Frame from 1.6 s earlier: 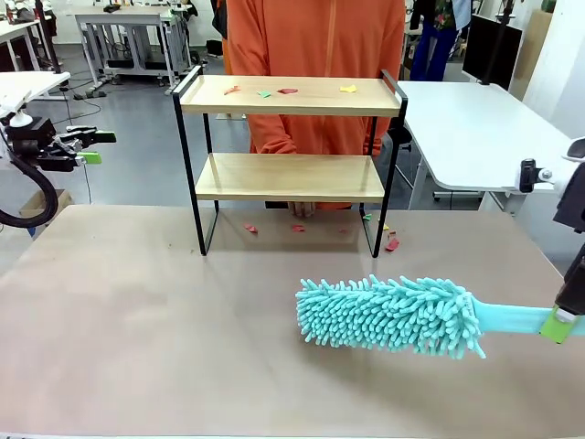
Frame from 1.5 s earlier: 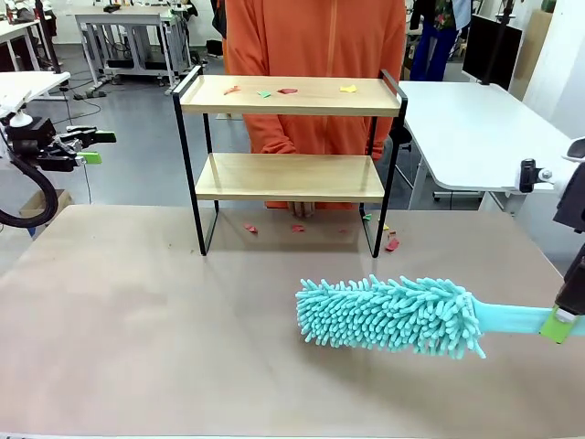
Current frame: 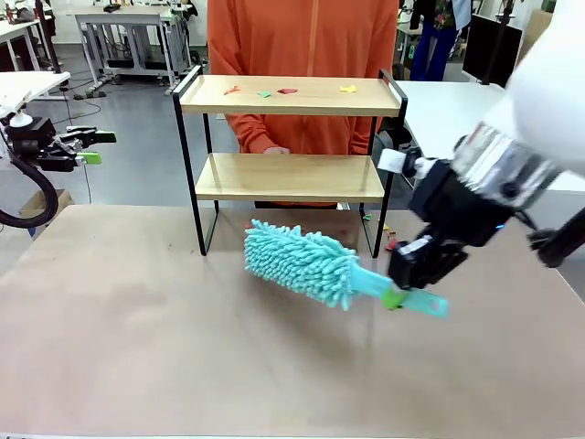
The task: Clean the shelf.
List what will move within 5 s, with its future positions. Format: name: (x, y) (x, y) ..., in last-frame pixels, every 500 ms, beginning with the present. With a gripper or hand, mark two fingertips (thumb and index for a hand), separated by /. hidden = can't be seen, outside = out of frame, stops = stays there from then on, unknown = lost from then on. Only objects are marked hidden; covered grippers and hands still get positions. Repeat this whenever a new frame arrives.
turquoise microfiber duster: (331, 271) (300, 266) (294, 265) (249, 262) (240, 247) (240, 238) (239, 233) (237, 232) (232, 233) (232, 238) (232, 240)
robot's right gripper: (389, 307)/(384, 307) (342, 302)/(336, 302) (345, 304)/(339, 304) (279, 298)/(272, 298) (255, 283)/(248, 283) (241, 270)/(234, 270) (242, 270)/(235, 270) (232, 267)/(225, 266) (221, 262)/(215, 262) (224, 275)/(218, 275) (224, 276)/(218, 275)

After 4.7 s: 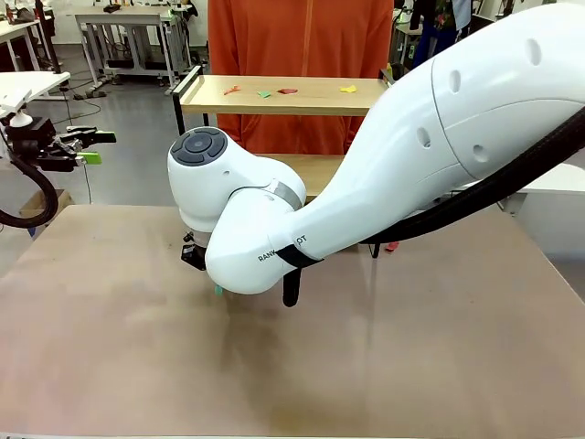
turquoise microfiber duster: (232, 240) (232, 240) (258, 242) (295, 242) (326, 243) (352, 245) (361, 245) (357, 240) (348, 242) (364, 239) (356, 266)
robot's right gripper: (224, 276)/(218, 276) (224, 275)/(218, 275) (251, 280)/(245, 279) (290, 280)/(285, 279) (340, 290)/(334, 289) (370, 288)/(364, 286) (370, 291)/(364, 290) (360, 285)/(354, 284) (363, 282)/(357, 281) (394, 271)/(388, 271) (413, 298)/(408, 299)

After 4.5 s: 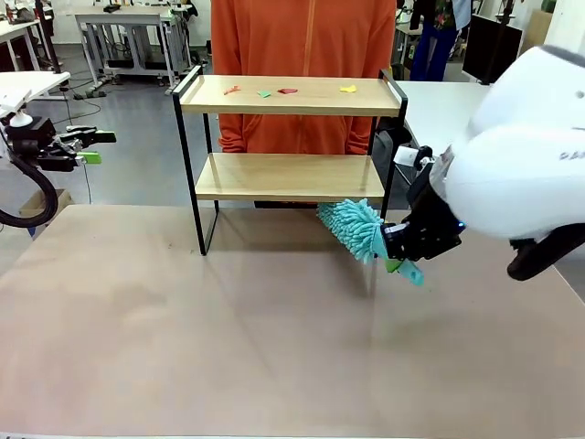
turquoise microfiber duster: (364, 239) (356, 266) (404, 315) (430, 315) (430, 315) (430, 316) (430, 316) (430, 316) (430, 316) (430, 316) (406, 247)
hand on the right: outside outside outside outside outside outside (315, 100)/(315, 112) (304, 49)/(303, 63) (304, 60)/(303, 72) (304, 70)/(303, 81) (314, 43)/(315, 54)
robot's right gripper: (394, 271)/(388, 271) (413, 298)/(408, 299) (518, 341)/(517, 345) (560, 336)/(559, 341) (559, 339)/(558, 344) (559, 339)/(558, 344) (559, 339)/(558, 344) (559, 339)/(558, 344) (559, 339)/(558, 344) (559, 339)/(558, 344) (554, 330)/(553, 335)

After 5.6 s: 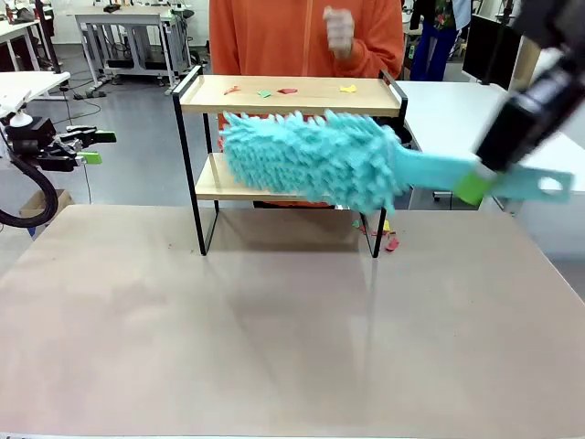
turquoise microfiber duster: (377, 165) (335, 136) (294, 107) (260, 79) (236, 54) (218, 41) (208, 49) (200, 57) (202, 70) (203, 80) (230, 79)
green paper scrap: (264, 93) hidden hidden hidden hidden (264, 93) (264, 93) (264, 93) (264, 93) (264, 93) (278, 95)
robot's right gripper: (475, 201)/(469, 204) (355, 142)/(345, 143) (368, 145)/(358, 146) (295, 82)/(283, 83) (240, 45)/(229, 45) (207, 67)/(197, 66) (193, 54)/(184, 52) (195, 79)/(187, 77) (193, 98)/(185, 96) (194, 100)/(186, 97) (220, 97)/(212, 95)

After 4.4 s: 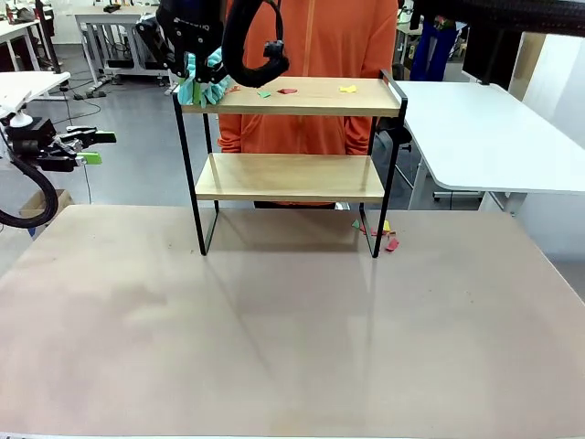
turquoise microfiber duster: (203, 80) (221, 80) (265, 78) (318, 78) (354, 76) (374, 71) (395, 65) (370, 38) (342, 88) (348, 203) (398, 307)
orange paper scrap: (232, 90) (232, 90) hidden hidden hidden hidden (397, 239) stops
green paper scrap: (264, 93) (273, 94) (295, 96) (338, 99) (357, 117) (351, 145) (345, 172) (344, 177) (344, 177) hidden (344, 177)
red paper scrap: (287, 91) (291, 91) (302, 91) hidden hidden hidden (351, 165) (351, 165) (351, 165) hidden (351, 165)
yellow paper scrap: (348, 89) (348, 89) (348, 89) hidden hidden hidden (407, 220) stops
robot's right gripper: (194, 100)/(186, 97) (211, 98)/(203, 95) (266, 101)/(258, 99) (329, 103)/(321, 101) (395, 116)/(386, 114) (419, 86)/(409, 86) (414, 82)/(405, 82) (399, 60)/(389, 60) (395, 107)/(387, 108) (437, 232)/(432, 236) (510, 335)/(509, 340)

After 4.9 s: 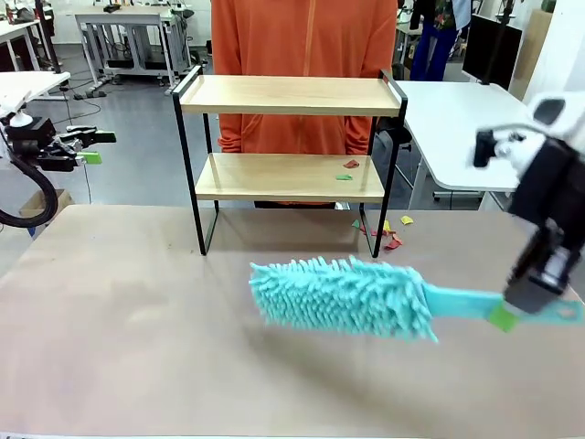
turquoise microfiber duster: (393, 300) (420, 333) (422, 339) (421, 339) (409, 302) (394, 255) (363, 222) (341, 209) (335, 209) (320, 212) (312, 216)
robot's left gripper: (102, 160)/(117, 138) (102, 160)/(117, 138) (102, 160)/(117, 138) (102, 160)/(117, 138) (102, 160)/(117, 138) (103, 160)/(117, 138) (124, 166)/(137, 142) (129, 184)/(141, 155) (132, 185)/(143, 157) (157, 206)/(164, 180) (168, 221)/(178, 191)
robot's right gripper: (496, 319)/(494, 325) (552, 348)/(552, 354) (547, 349)/(547, 355) (547, 349)/(547, 355) (546, 346)/(546, 352) (505, 259)/(505, 264) (467, 220)/(469, 225) (442, 206)/(444, 210) (443, 208)/(445, 212) (423, 211)/(426, 215) (414, 220)/(417, 225)

